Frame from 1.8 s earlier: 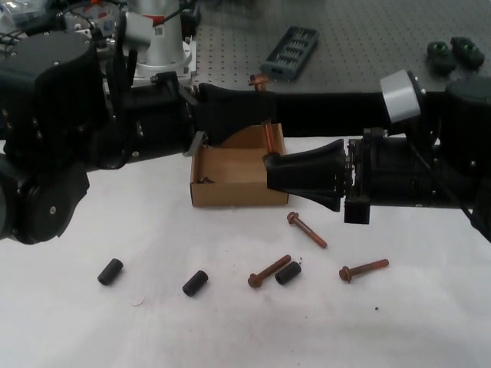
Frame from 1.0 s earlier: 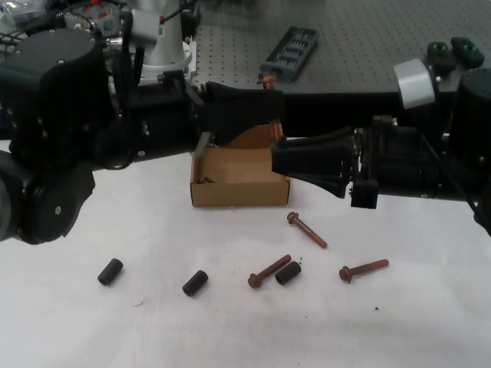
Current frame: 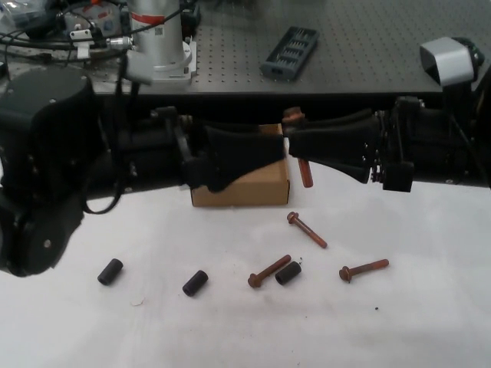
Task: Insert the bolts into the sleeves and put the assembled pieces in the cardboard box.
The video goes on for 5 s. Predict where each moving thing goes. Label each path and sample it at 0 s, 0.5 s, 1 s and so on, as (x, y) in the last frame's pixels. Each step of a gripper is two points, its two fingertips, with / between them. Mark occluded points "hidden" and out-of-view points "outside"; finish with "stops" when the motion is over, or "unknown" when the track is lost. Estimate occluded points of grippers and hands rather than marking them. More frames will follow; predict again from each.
rusty bolt: (300, 146) (300, 149) (300, 155) (300, 159) (301, 156) (301, 156) (301, 156) (302, 155) (292, 151) (279, 146) (266, 141)
black sleeve: (298, 136) (298, 139) (298, 144) (298, 149) (299, 146) (299, 146) (299, 146) (300, 145) (290, 142) (277, 138) (264, 135)
robot's left gripper: (258, 138)/(275, 144) (247, 152)/(263, 155) (247, 156)/(262, 158) (250, 157)/(266, 160) (256, 160)/(271, 163) (256, 160)/(271, 163) (256, 160)/(270, 163) (257, 160)/(270, 162) (247, 175)/(261, 173) (147, 207)/(166, 207) (137, 215)/(157, 210)
robot's right gripper: (298, 140)/(298, 137) (297, 143)/(298, 140) (297, 153)/(298, 151) (297, 152)/(298, 150) (298, 149)/(299, 147) (298, 149)/(299, 147) (298, 149)/(299, 147) (298, 147)/(300, 146) (293, 154)/(296, 153) (253, 119)/(257, 120) (261, 130)/(266, 132)

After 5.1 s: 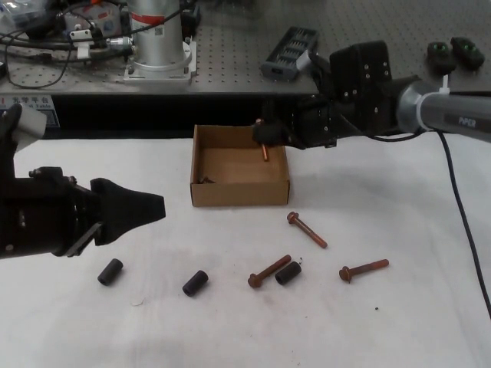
rusty bolt: (263, 140) (231, 161) (212, 173) (212, 173) (212, 173) (212, 173) (212, 173) hidden hidden hidden hidden
black sleeve: (262, 134) (229, 157) (209, 171) (209, 171) (209, 171) (209, 171) (209, 171) hidden hidden hidden hidden
black sleeve: (195, 283) (195, 283) (195, 283) (195, 283) (195, 283) (195, 283) (195, 283) (230, 313) (265, 344) (295, 363) (294, 362)
robot's left gripper: (137, 215)/(157, 210) (141, 214)/(160, 209) (123, 207)/(145, 203) (149, 253)/(174, 254) (166, 241)/(188, 248) (187, 275)/(207, 287) (186, 283)/(202, 292) (191, 339)/(204, 340) (257, 348)/(271, 345) (271, 331)/(307, 331) (251, 273)/(271, 293)
robot's right gripper: (259, 133)/(263, 135) (236, 134)/(249, 142) (276, 104)/(286, 106) (284, 164)/(294, 166) (320, 187)/(332, 188) (340, 209)/(352, 211) (336, 205)/(347, 208) (334, 194)/(345, 197) (334, 214)/(345, 217) (332, 203)/(342, 205) (332, 203)/(342, 205)

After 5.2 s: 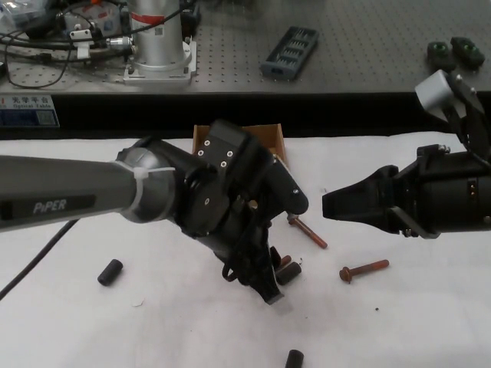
rusty bolt: (269, 271) (259, 272) (249, 273) (225, 298) (201, 323) (199, 298) stops
robot's left gripper: (254, 253)/(270, 275) (260, 249)/(273, 272) (245, 272)/(252, 284) (215, 290)/(220, 303) (196, 317)/(196, 331) (189, 278)/(203, 306) (196, 309)/(225, 315) (193, 294)/(221, 290) (101, 178)/(118, 175) (51, 208)/(68, 203) (17, 235)/(36, 230)
robot's right gripper: (332, 202)/(342, 204) (332, 202)/(342, 204) (332, 202)/(342, 204) (332, 202)/(342, 203) (332, 202)/(342, 202) (332, 202)/(342, 202) (332, 202)/(342, 202) (323, 241)/(331, 236) (262, 255)/(269, 244) (225, 295)/(229, 276) (206, 309)/(209, 289)

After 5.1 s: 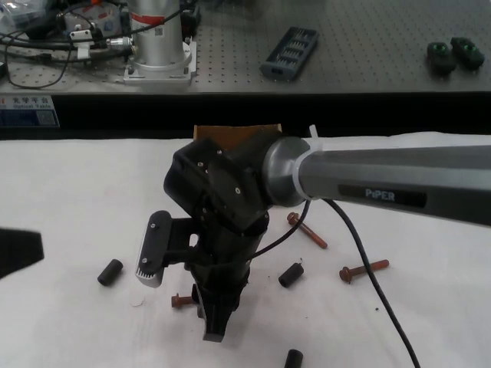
rusty bolt: (199, 298) (198, 298) (171, 289) (175, 292) (180, 295) stops
robot's left gripper: (11, 250)/(30, 245) outside outside outside outside/(19, 261) (140, 289)/(156, 281) (176, 279)/(191, 271) (157, 288)/(174, 284) (161, 285)/(177, 281) (164, 285)/(180, 280) (180, 295)/(196, 291)
robot's right gripper: (206, 313)/(209, 292) (190, 297)/(191, 292) (170, 284)/(174, 282) (163, 270)/(177, 272) (197, 259)/(219, 254) (301, 303)/(325, 298) (309, 322)/(332, 317) (303, 322)/(326, 318) (299, 318)/(322, 314) (296, 313)/(318, 309) (296, 313)/(318, 309)

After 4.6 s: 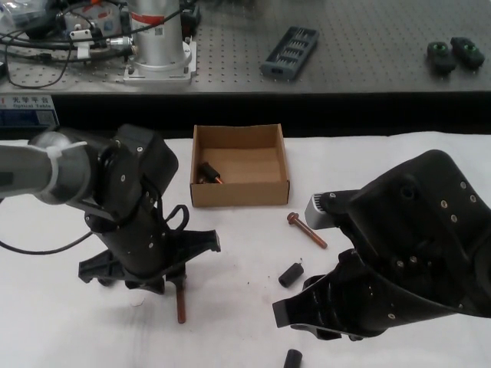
black sleeve: (292, 362) (292, 362) (292, 362) (292, 362) (292, 362) (292, 362) (292, 362) hidden hidden hidden (296, 235)
rusty bolt: (180, 295) (183, 296) (196, 300) (165, 184) (87, 152) (47, 169) (47, 169) (47, 170) (47, 165) (132, 103) (214, 100)
robot's left gripper: (165, 288)/(181, 284) (181, 297)/(197, 293) (197, 300)/(203, 299) (169, 182)/(176, 182) (82, 147)/(90, 147) (39, 160)/(48, 161) (40, 163)/(48, 164) (40, 164)/(48, 165) (40, 165)/(48, 166) (102, 107)/(109, 107) (213, 97)/(218, 95)
robot's right gripper: (296, 313)/(318, 309) (296, 313)/(318, 309) (298, 316)/(321, 313) (299, 326)/(322, 326) outside (282, 335)/(304, 348) (291, 347)/(314, 359) (280, 366)/outside outside (294, 313)/(302, 307) (296, 260)/(301, 256)

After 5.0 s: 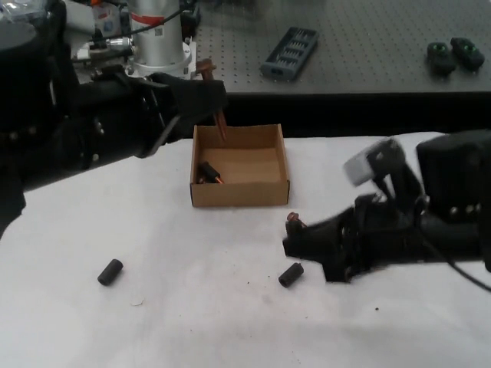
black sleeve: (296, 235) (284, 221) (283, 222) (259, 265) (255, 265) (252, 255) (250, 250) (248, 240) (248, 240) stops
rusty bolt: (214, 100) (232, 120) (241, 170) (262, 192) (245, 210) (237, 183) (242, 185) (243, 187) (242, 195) (243, 193) (245, 201)
robot's left gripper: (213, 97)/(218, 95) (221, 105)/(226, 102) (243, 165)/(247, 164) (262, 187)/(266, 187) (245, 205)/(250, 206) (234, 168)/(240, 168) (242, 181)/(247, 181) (244, 190)/(248, 190) (244, 192)/(249, 192) (246, 188)/(250, 188) (248, 193)/(251, 193)
robot's right gripper: (296, 260)/(301, 256) (281, 230)/(284, 226) (281, 233)/(283, 229) (260, 272)/(263, 267) (252, 278)/(255, 273) (251, 277)/(255, 272) (247, 262)/(251, 258) (243, 252)/(247, 248) (244, 252)/(248, 249) (244, 247)/(247, 243) (250, 240)/(253, 236)

